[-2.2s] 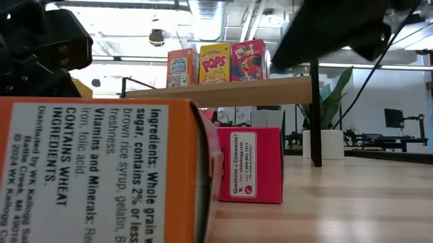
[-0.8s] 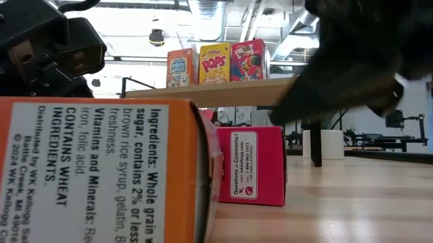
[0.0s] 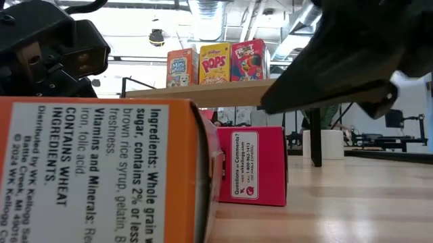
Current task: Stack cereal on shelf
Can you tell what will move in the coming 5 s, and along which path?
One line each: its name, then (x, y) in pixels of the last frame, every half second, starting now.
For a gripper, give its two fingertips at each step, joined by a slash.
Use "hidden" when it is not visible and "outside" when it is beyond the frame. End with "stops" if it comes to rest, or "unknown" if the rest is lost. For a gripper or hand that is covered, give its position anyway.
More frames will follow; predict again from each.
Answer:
red Froot Loops cereal box: (205, 162) (205, 162) (206, 162) (208, 158) (224, 138) (271, 115) (264, 120) (260, 122) (258, 124) (247, 117) (227, 109)
robot's left gripper: (138, 157)/(138, 157) (137, 158)/(137, 158) (137, 158)/(137, 158) (137, 158)/(137, 158) (137, 159)/(137, 159) (150, 148)/(150, 148) (194, 86)/(194, 86) (206, 92)/(206, 92) (204, 129)/(204, 129) (196, 138)/(196, 138) (193, 143)/(193, 143)
robot's right gripper: (266, 107)/(267, 108) (283, 134)/(283, 135) (280, 98)/(280, 100) (268, 122)/(270, 124) (309, 149)/(310, 151) (316, 157)/(317, 158) (315, 157)/(316, 157) (303, 155)/(304, 156) (304, 157)/(306, 158) (294, 141)/(295, 143) (255, 105)/(256, 107)

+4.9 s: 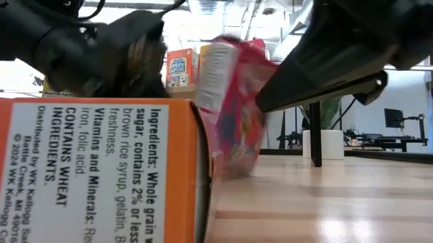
red Froot Loops cereal box: (233, 108) (205, 113) (249, 113) (278, 143) (296, 160) (294, 159) (289, 154) (276, 148) (254, 146) (233, 144) (227, 147)
robot's left gripper: (195, 139)/(195, 139) (195, 140)/(195, 140) (203, 119)/(203, 119) (209, 105)/(209, 105) (230, 100)/(230, 100) (256, 112)/(256, 112) (238, 138)/(238, 138) (219, 156)/(219, 156) (212, 163)/(212, 163) (205, 174)/(205, 174) (202, 176)/(202, 176)
robot's right gripper: (260, 105)/(260, 106) (251, 111)/(253, 113) (245, 109)/(248, 112) (257, 119)/(258, 120) (250, 118)/(252, 120) (332, 131)/(333, 132) (390, 137)/(391, 139) (351, 138)/(352, 138) (340, 154)/(341, 154) (300, 145)/(302, 145) (282, 103)/(285, 104)

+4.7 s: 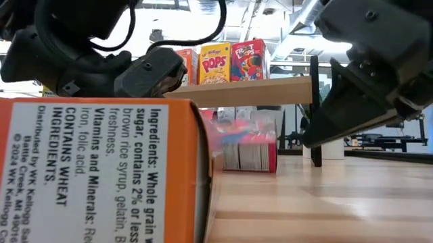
red Froot Loops cereal box: (225, 144) (229, 150) (231, 153) (233, 154) (238, 155) (238, 155) (238, 155) (238, 155) (240, 155) (241, 155) (227, 157)
robot's left gripper: (199, 181)/(199, 181) (207, 156)/(207, 156) (205, 146)/(205, 146) (203, 149)/(203, 149) (197, 125)/(197, 125) (191, 108)/(191, 108) (188, 133)/(188, 133) (197, 111)/(197, 111) (200, 117)/(200, 117) (200, 137)/(200, 137) (187, 150)/(187, 150)
robot's right gripper: (300, 142)/(301, 143) (265, 95)/(265, 95) (260, 123)/(261, 123) (274, 157)/(274, 157) (279, 157)/(280, 157) (278, 156)/(279, 156) (278, 158)/(280, 159) (275, 158)/(278, 159) (276, 158)/(278, 159) (274, 157)/(275, 158) (295, 153)/(295, 153)

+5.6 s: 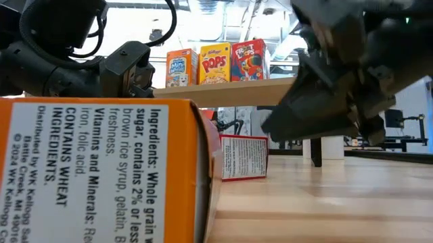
red Froot Loops cereal box: (210, 158) (210, 158) (210, 157) (211, 156) (212, 154) (198, 138) (191, 138) (197, 138) (212, 138) (233, 138) (254, 138)
orange Mini-Wheats cereal box: (98, 192) (98, 192) (98, 192) (98, 192) (98, 192) (98, 192) (98, 192) (95, 191) (91, 189) (88, 187) (85, 184)
yellow Pops cereal box: hidden hidden (56, 122) (56, 122) (56, 122) (61, 123) (64, 124) (64, 124) hidden hidden hidden
robot's left gripper: (180, 156)/(180, 156) (192, 145)/(192, 145) (191, 146)/(191, 146) (192, 146)/(192, 146) (193, 144)/(193, 144) (207, 126)/(207, 126) (211, 123)/(211, 123) (208, 124)/(208, 124) (195, 133)/(195, 132) (213, 111)/(213, 111) (212, 110)/(212, 110)
robot's right gripper: (262, 130)/(272, 139) (238, 116)/(244, 119) (259, 130)/(261, 131) (246, 132)/(248, 133) (254, 143)/(257, 145) (256, 149)/(258, 151) (254, 85)/(258, 91) (259, 13)/(266, 54) (287, 74)/(294, 110) (245, 127)/(249, 130) (276, 85)/(280, 92)

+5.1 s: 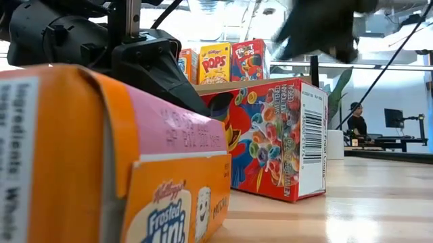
red Froot Loops cereal box: (258, 138) (258, 138) (258, 138) (256, 138) (256, 130) (287, 94) (321, 39) (335, 61) (350, 40) (365, 19) (368, 27)
robot's left gripper: (212, 110)/(212, 110) (210, 115)/(210, 115) (209, 115)/(209, 115) (206, 116)/(206, 116) (207, 114)/(207, 114) (209, 108)/(209, 108) (217, 91)/(217, 91) (225, 69)/(225, 69) (258, 9)/(258, 8) (256, 33)/outside (299, 54)/outside
robot's right gripper: (277, 45)/(282, 63) (222, 26)/(241, 68) (201, 77)/(228, 97) (209, 108)/(235, 122) (214, 109)/(233, 116) (256, 75)/(271, 80) outside/(311, 10) (319, 37)/(327, 52) (330, 18)/(336, 40) outside/(365, 7) outside/(362, 15)

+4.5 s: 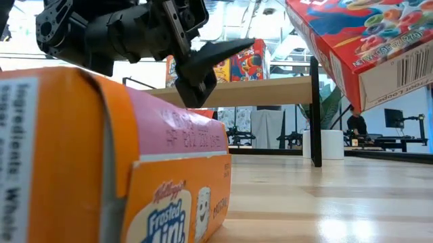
red Froot Loops cereal box: (365, 19) (368, 27) (370, 35) (372, 42) (374, 45) (374, 35) (366, 26) (352, 18) (339, 22) (310, 55) (281, 89)
robot's left gripper: (256, 33)/outside (299, 54)/outside (311, 41)/outside (306, 48)/outside (303, 46)/outside (300, 46)/outside (305, 32)/outside (305, 28)/outside (303, 19)/outside (287, 72)/(288, 45) (275, 50)/(275, 42)
robot's right gripper: outside/(365, 7) outside/(362, 15) outside/(368, 23) outside/(368, 22) outside/(369, 26) outside/(367, 14) outside/(358, 6) outside/(337, 3) outside/(337, 12) outside outside

